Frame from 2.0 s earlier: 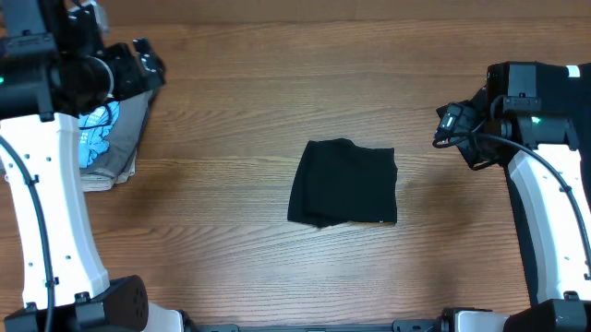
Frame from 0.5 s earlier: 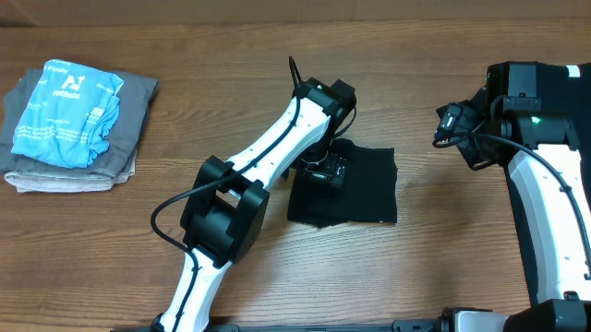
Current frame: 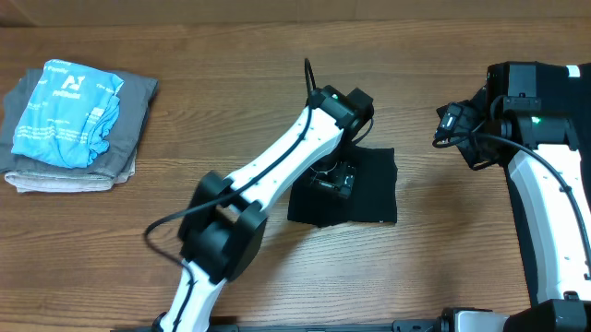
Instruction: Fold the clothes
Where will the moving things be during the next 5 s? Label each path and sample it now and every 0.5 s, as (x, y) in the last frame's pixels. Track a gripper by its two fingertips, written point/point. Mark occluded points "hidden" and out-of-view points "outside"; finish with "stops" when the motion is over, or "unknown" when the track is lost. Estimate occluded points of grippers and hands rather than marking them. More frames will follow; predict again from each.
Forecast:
folded black shirt: (344, 183) (344, 183) (344, 183) (344, 183) (344, 183) (344, 183) (344, 183) (345, 181) (348, 173) (295, 125) (226, 76)
robot's left gripper: (289, 179)/(333, 193) (287, 175)/(333, 185) (279, 176)/(322, 177) (287, 174)/(328, 178) (292, 179)/(329, 184) (299, 181)/(328, 185) (306, 181)/(327, 185) (318, 183)/(319, 184) (322, 156)/(323, 157) (286, 109)/(287, 109) (206, 48)/(207, 48)

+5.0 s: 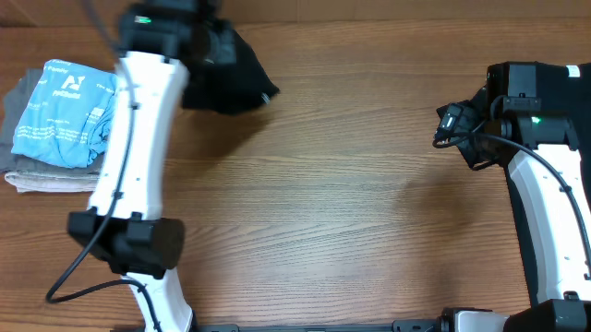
folded black shirt: (226, 76) (165, 74) (103, 72) (55, 74) (62, 92) (61, 108) (63, 118) stops
robot's left gripper: (206, 48)/(207, 48) (66, 24)/(67, 23) (27, 29)/(28, 28) (27, 37)/(28, 36) (34, 64)/(35, 62) (27, 122)/(59, 87) (28, 108)/(29, 108) (51, 141)/(52, 141) (22, 107)/(22, 107) (76, 77)/(115, 40) (96, 73)/(136, 39)

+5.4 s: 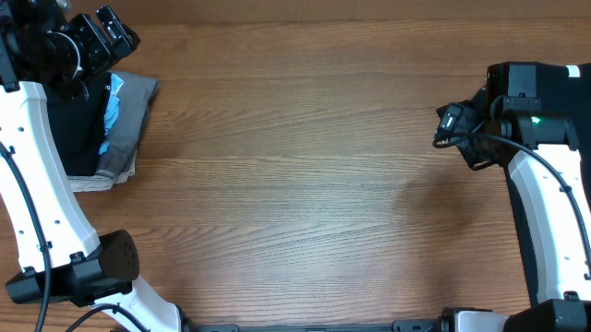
robot's right gripper: (443, 131)/(491, 147) (467, 123)/(522, 141) (521, 219)/(588, 226) (525, 292)/(589, 292) (483, 229)/(536, 229) (438, 182)/(483, 178) (421, 184)/(462, 182) (417, 188)/(460, 187) (406, 196)/(456, 183) (408, 194)/(458, 183) (411, 193)/(459, 184)

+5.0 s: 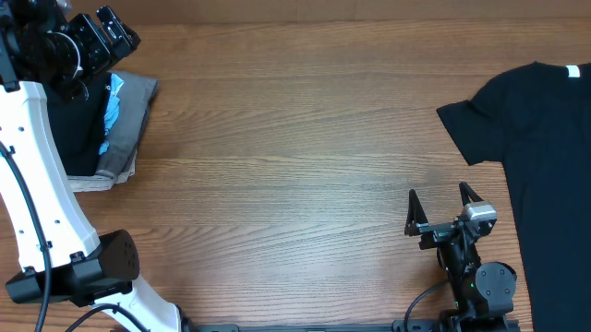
robot's left gripper: (96, 74)/(136, 39) (96, 74)/(136, 39) (81, 72)/(127, 37) (124, 171)/(188, 168) (164, 265)/(215, 258) (169, 198)/(215, 197) (172, 194)/(215, 191) (176, 195)/(223, 198) (170, 192)/(220, 198) (165, 193)/(215, 197) (165, 193)/(215, 197)

